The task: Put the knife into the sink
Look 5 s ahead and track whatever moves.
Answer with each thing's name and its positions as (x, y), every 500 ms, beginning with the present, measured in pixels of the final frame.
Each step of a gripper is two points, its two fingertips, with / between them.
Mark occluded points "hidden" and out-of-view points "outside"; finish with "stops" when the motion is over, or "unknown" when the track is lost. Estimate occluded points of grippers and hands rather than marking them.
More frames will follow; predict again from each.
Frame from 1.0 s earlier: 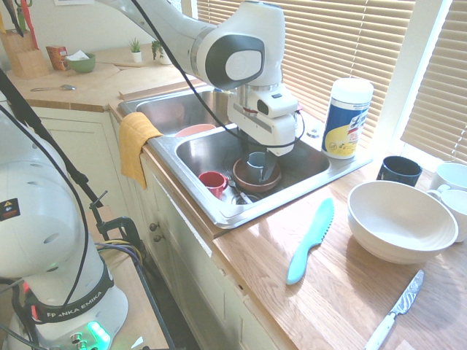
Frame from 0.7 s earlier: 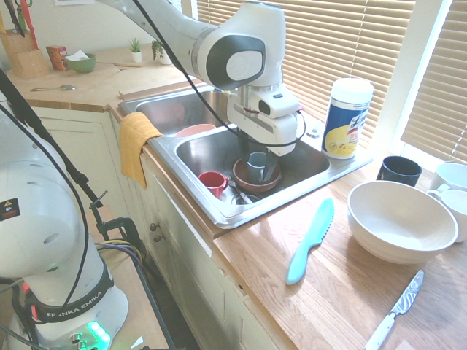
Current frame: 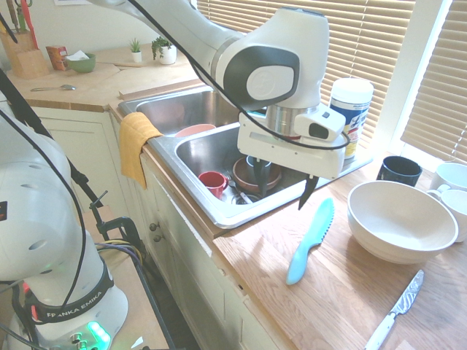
light blue plastic knife: (311, 240) (311, 240) (311, 240) (311, 240) (309, 240) (304, 238) (309, 226) (314, 207) (304, 175) (268, 157) (240, 168)
gripper: (300, 204)/(266, 191) (317, 245)/(281, 230) (322, 251)/(285, 236) (320, 250)/(284, 234) (314, 247)/(288, 236) (307, 244)/(296, 239) (303, 240)/(297, 237) (317, 205)/(310, 202) (306, 165)/(300, 162) (260, 153)/(257, 150) (230, 166)/(228, 164)

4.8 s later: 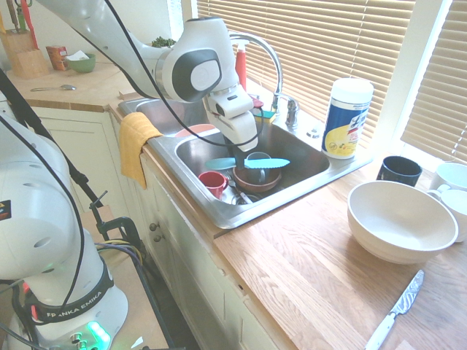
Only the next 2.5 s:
light blue plastic knife: (247, 163) (230, 176) (236, 185) (242, 198) hidden hidden
gripper: (242, 163)/(240, 160) (224, 174)/(222, 172) (231, 183)/(229, 181) (238, 196)/(236, 193) (239, 208)/(238, 206) (245, 206)/(238, 198)

